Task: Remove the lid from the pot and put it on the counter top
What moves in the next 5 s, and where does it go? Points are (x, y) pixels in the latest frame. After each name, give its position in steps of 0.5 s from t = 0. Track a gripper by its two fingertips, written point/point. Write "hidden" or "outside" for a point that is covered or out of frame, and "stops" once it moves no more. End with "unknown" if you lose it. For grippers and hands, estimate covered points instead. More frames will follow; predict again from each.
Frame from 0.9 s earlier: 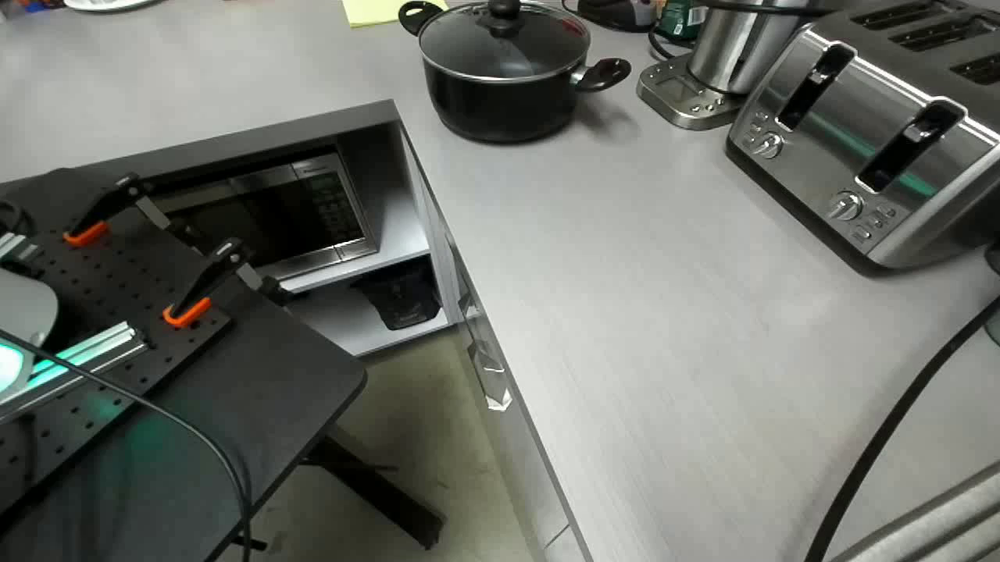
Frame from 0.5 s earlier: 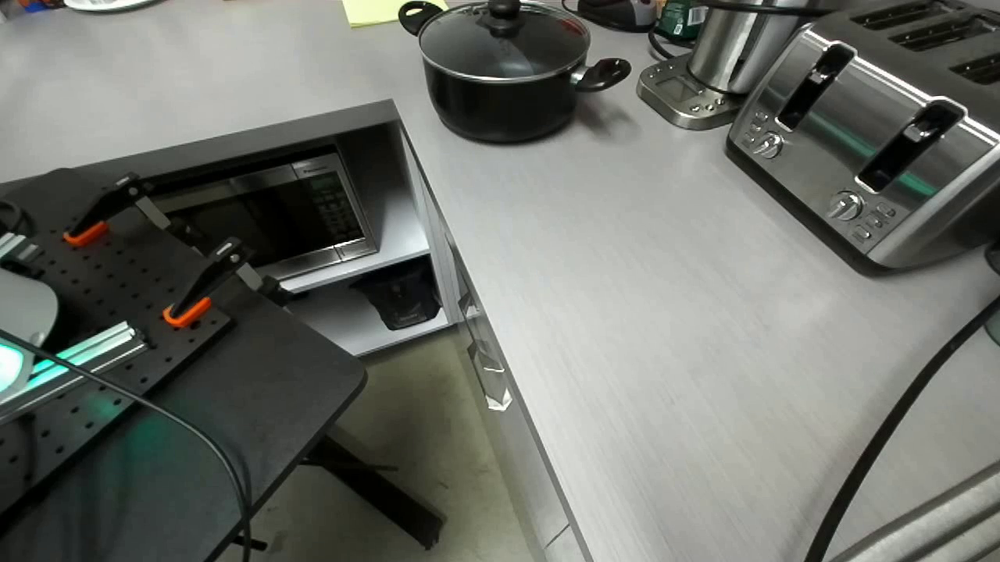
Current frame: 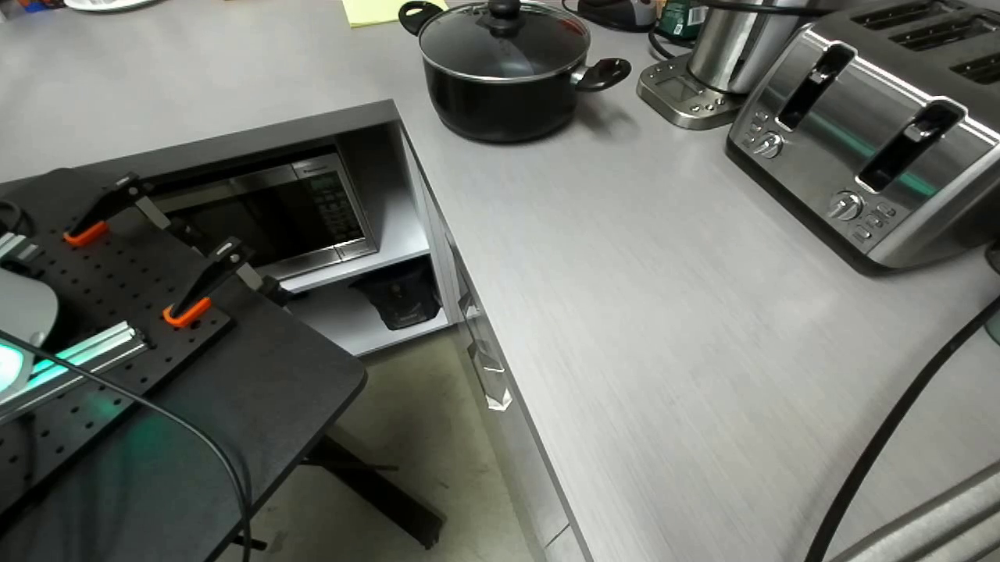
gripper: outside outside outside outside outside outside (502, 7)/outside (510, 13)/outside (512, 15)/(508, 1) (513, 12)/(509, 1) outside

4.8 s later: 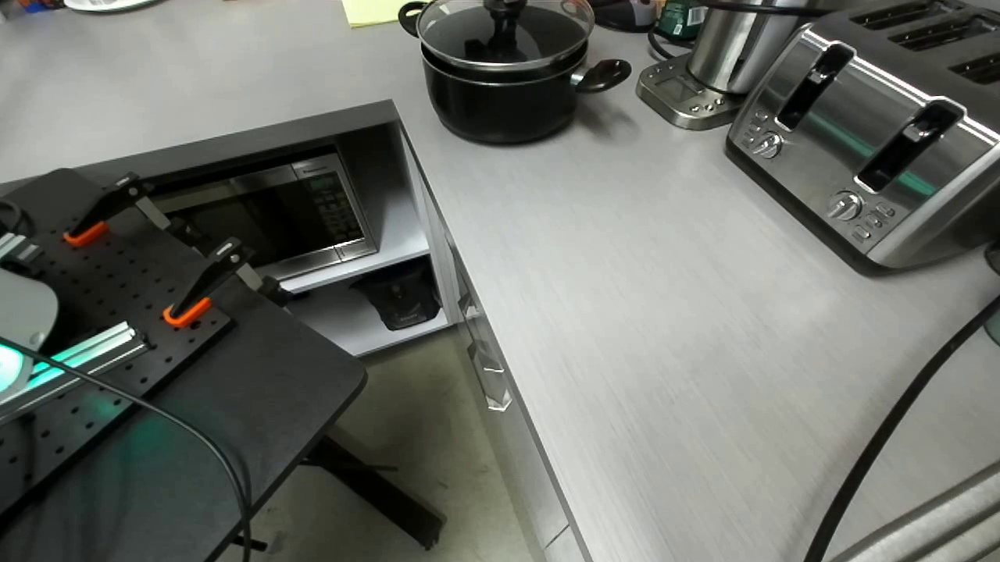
glass lid with black knob: (505, 25) (503, 37) (502, 50) (500, 91) (497, 151) (512, 190) (539, 214) (563, 236) (573, 239) stops
gripper: outside outside outside (504, 76)/(506, 54) (497, 142)/(509, 116) (502, 184)/(520, 157) (532, 205)/(553, 182) (556, 219)/(578, 198) (568, 222)/(589, 203) (574, 216)/(596, 197) (578, 203)/(616, 168)

